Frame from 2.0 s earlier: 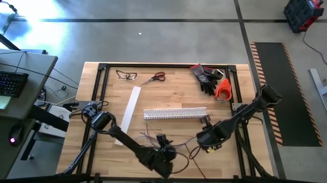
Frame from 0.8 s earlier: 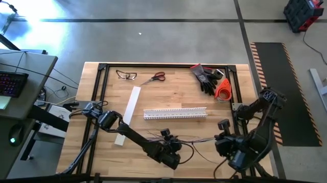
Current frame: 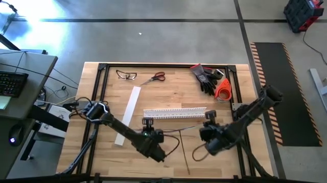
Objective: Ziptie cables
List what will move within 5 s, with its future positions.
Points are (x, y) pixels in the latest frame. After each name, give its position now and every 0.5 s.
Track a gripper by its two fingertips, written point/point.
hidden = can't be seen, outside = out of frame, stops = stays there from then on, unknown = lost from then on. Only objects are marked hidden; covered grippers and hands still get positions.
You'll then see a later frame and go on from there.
white slotted cable duct: (175, 113) (175, 113) (175, 113) (175, 109) (178, 110) (179, 111) (178, 111) (179, 111) (174, 128) (176, 134) (176, 137)
zip-tied wire bundle: (172, 130) (170, 111) (171, 111) (172, 111) (174, 113) (175, 113) (175, 113) (175, 113) (173, 130) (173, 136) (173, 140)
robot's left gripper: (151, 128)/(151, 128) (145, 111)/(145, 111) (143, 109)/(143, 111) (144, 106)/(145, 110) (145, 111)/(146, 116) (149, 113)/(149, 117) (144, 108)/(147, 113) (151, 123)/(154, 127) (163, 138)/(165, 143) (160, 132)/(162, 137) (147, 122)/(151, 126)
robot's right gripper: (204, 124)/(204, 124) (200, 110)/(200, 110) (201, 107)/(201, 107) (201, 109)/(201, 109) (206, 113)/(206, 112) (210, 113)/(210, 107) (196, 121)/(195, 115) (191, 120)/(191, 114) (189, 130)/(189, 129) (190, 137)/(190, 137) (191, 141)/(190, 140)

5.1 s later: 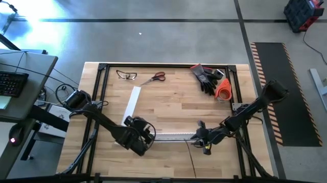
flat white duct cover: (128, 115) (128, 115) (129, 116) (136, 119) (154, 125) stops
robot's left gripper: (145, 122)/(150, 126) (131, 113)/(140, 117) (126, 111)/(135, 114) (136, 115)/(141, 118) (161, 116)/(163, 121) (163, 128)/(164, 134) (152, 137)/(155, 144) stops
robot's right gripper: (191, 143)/(190, 139) (195, 143)/(192, 134) (195, 142)/(193, 135) (194, 144)/(192, 137) (194, 147)/(191, 139) (179, 129)/(179, 122) (171, 142)/(169, 135) (160, 140)/(159, 133) (154, 133)/(153, 122) stops

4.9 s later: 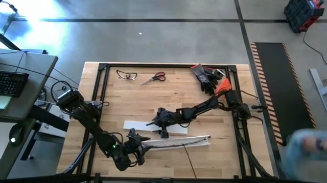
flat white duct cover: (155, 127) (160, 125) (166, 122) (170, 121) (171, 122) (171, 122) (172, 121) (176, 125) (175, 135) (174, 142) (175, 142)
robot's left gripper: (151, 139)/(153, 146) (151, 139)/(153, 145) (151, 139)/(153, 146) (151, 139)/(153, 145) (151, 138)/(154, 145) (151, 138)/(154, 144) (153, 131)/(155, 135) (153, 132)/(153, 132) (145, 138)/(145, 138) (139, 144)/(139, 144) (140, 147)/(140, 147)
robot's right gripper: (154, 132)/(153, 121) (156, 128)/(156, 119) (158, 124)/(158, 117) (170, 125)/(170, 119) (163, 128)/(162, 117) (162, 128)/(160, 119) (162, 126)/(161, 120) (165, 127)/(164, 120) (162, 146)/(161, 138) (160, 147)/(159, 139) (161, 148)/(160, 141)

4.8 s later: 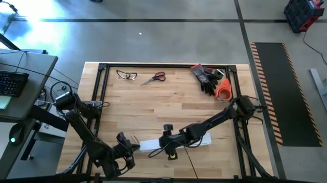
robot's left gripper: (140, 146)/(140, 146) (141, 147)/(141, 147) (145, 147)/(145, 147) (148, 147)/(148, 147) (155, 147)/(155, 147) (160, 148)/(160, 148) stops
robot's right gripper: (161, 147)/(161, 140) (162, 149)/(161, 141) (163, 149)/(162, 142) (164, 149)/(163, 142) (164, 149)/(163, 142) (166, 150)/(165, 142) (166, 150)/(164, 139) (186, 148)/(183, 138) (187, 151)/(182, 138) (189, 147)/(185, 136) (189, 146)/(186, 138)

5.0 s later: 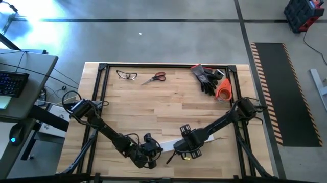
white slotted cable duct: (179, 144) (178, 144) (178, 144) (177, 144) (177, 144) (177, 144) (177, 143) (177, 142) (177, 142) (177, 138) (178, 127)
flat white duct cover: (179, 143) (178, 143) (178, 143) (177, 143) (177, 143) (177, 143) (177, 142) (177, 141) (177, 141) (177, 138) (179, 127)
zip-tied wire bundle: (174, 145) (173, 145) (173, 145) (173, 145) (172, 145) (172, 145) (172, 144) (172, 143) (172, 143) (173, 138) (178, 123)
robot's left gripper: (161, 150)/(161, 150) (161, 147)/(161, 148) (165, 146)/(165, 151) (171, 141)/(172, 146) (172, 141)/(173, 147) (173, 141)/(174, 146) (174, 142)/(175, 146) (179, 147)/(179, 147) (178, 148)/(178, 148) (165, 155)/(165, 155) (176, 118)/(176, 118)
robot's right gripper: (189, 146)/(186, 138) (189, 148)/(184, 136) (190, 147)/(186, 136) (187, 148)/(184, 138) (185, 147)/(183, 137) (185, 145)/(183, 138) (186, 145)/(183, 132) (190, 139)/(190, 139) (192, 140)/(192, 140) (205, 131)/(205, 131) (184, 153)/(184, 153)

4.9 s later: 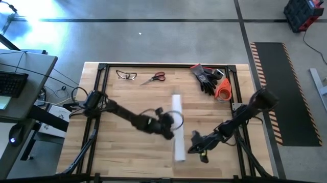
white slotted cable duct: (178, 128) (181, 124) (180, 122) (171, 113) (168, 109) (166, 107) stops
flat white duct cover: (178, 128) (182, 124) (180, 121) (171, 112) (168, 107) (166, 105) stops
zip-tied wire bundle: (177, 124) (183, 120) (183, 119) (175, 112) (172, 108) (170, 106) stops
robot's left gripper: (173, 122)/(173, 122) (181, 135)/(181, 135) (170, 141)/(170, 141) (152, 120)/(152, 120) (148, 114)/(148, 114) (146, 116)/(146, 116) (144, 108)/(144, 108) (136, 96)/(136, 96) (129, 103)/(129, 103) stops
robot's right gripper: (189, 152)/(189, 152) (179, 136)/(179, 136) (187, 119)/(187, 119) (178, 113)/(178, 113) (175, 105)/(175, 105) (177, 104)/(177, 104) (200, 108)/(200, 108) (207, 108)/(207, 108) stops

